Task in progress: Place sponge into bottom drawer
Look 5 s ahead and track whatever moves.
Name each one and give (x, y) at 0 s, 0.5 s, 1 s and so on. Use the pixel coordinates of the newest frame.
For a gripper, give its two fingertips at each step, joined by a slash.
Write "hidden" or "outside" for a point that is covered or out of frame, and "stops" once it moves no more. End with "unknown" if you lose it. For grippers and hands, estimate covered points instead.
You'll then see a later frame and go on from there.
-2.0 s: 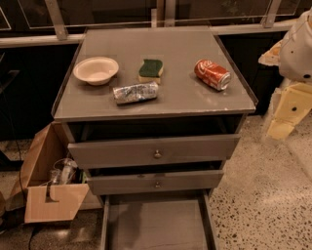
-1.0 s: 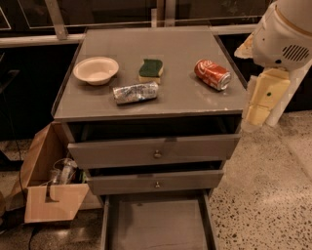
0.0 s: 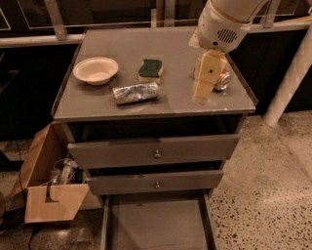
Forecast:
robot gripper with yellow fingers: (199, 102)/(197, 86) (195, 101)/(193, 85) (178, 87)/(176, 73) (164, 74)/(163, 60) (157, 70)/(157, 56) (151, 66)/(151, 53) (148, 65)/(148, 52) (149, 65)/(150, 52) (151, 65)/(151, 52) (148, 66)/(149, 52) (145, 66)/(145, 53)

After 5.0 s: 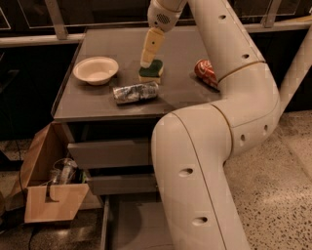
robot gripper with yellow fingers: (145, 66)/(145, 53) (143, 68)/(144, 55) (143, 72)/(144, 58) (144, 74)/(146, 59) (145, 74)/(146, 60) (144, 76)/(146, 61) (142, 79)/(144, 63) (143, 79)/(145, 63) (144, 79)/(146, 63) (143, 82)/(146, 65) (143, 83)/(146, 67)

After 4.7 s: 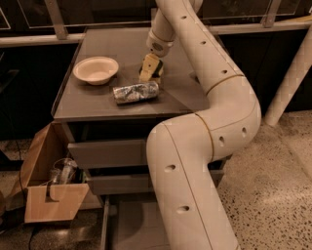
green and yellow sponge: (151, 71) (151, 71) (151, 71) (150, 71) (150, 70) (149, 67) (149, 59) (149, 53) (161, 47) (172, 43) (174, 47)
robot gripper with yellow fingers: (143, 83)/(146, 66) (143, 84)/(147, 67) (143, 84)/(146, 69) (142, 83)/(146, 70) (141, 82)/(145, 69) (141, 78)/(144, 66) (140, 71)/(143, 59) (140, 65)/(143, 54) (150, 59)/(154, 48) (161, 53)/(164, 44) (163, 57)/(166, 47)

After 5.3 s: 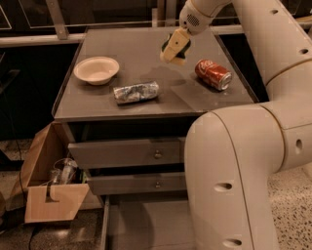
green and yellow sponge: (176, 49) (176, 46) (177, 47) (187, 43) (198, 39) (205, 38) (207, 43) (205, 59) (205, 73) (206, 96) (204, 139)
robot gripper with yellow fingers: (164, 60)/(167, 50) (164, 57)/(167, 47) (165, 58)/(168, 48) (174, 55)/(177, 44) (182, 52)/(185, 41) (188, 52)/(191, 40) (189, 57)/(192, 45) (186, 72)/(189, 62) (185, 86)/(189, 75) (186, 107)/(190, 97) (185, 148)/(190, 137)

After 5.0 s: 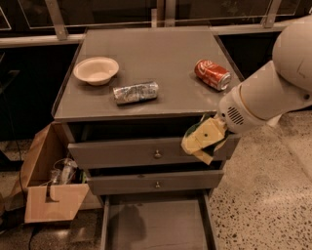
green and yellow sponge: (204, 139) (200, 148) (195, 165) (190, 177) (189, 179) (186, 191) (180, 200) (178, 205) (177, 207) (177, 212) (176, 218)
robot gripper with yellow fingers: (185, 148)/(190, 137) (181, 157)/(186, 146) (175, 171)/(181, 163) (171, 183)/(177, 175) (171, 185)/(176, 176) (168, 193)/(174, 187) (167, 196)/(173, 190) (164, 198)/(169, 194) (161, 202)/(167, 199) (160, 210)/(166, 207) (160, 216)/(166, 213)

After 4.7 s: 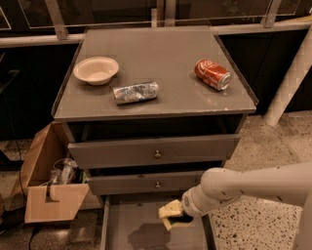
green and yellow sponge: (176, 216) (175, 220) (174, 224) (171, 228) (167, 234) (163, 239) (160, 241) (158, 241) (156, 239) (153, 237) (151, 234)
robot gripper with yellow fingers: (160, 214)/(166, 211) (159, 216)/(165, 214) (158, 220)/(163, 218) (156, 224)/(162, 222) (152, 228)/(157, 227) (149, 232)/(154, 232) (146, 234)/(151, 233) (145, 233)/(149, 233) (142, 231)/(147, 231) (140, 228)/(145, 229) (139, 224)/(143, 228)

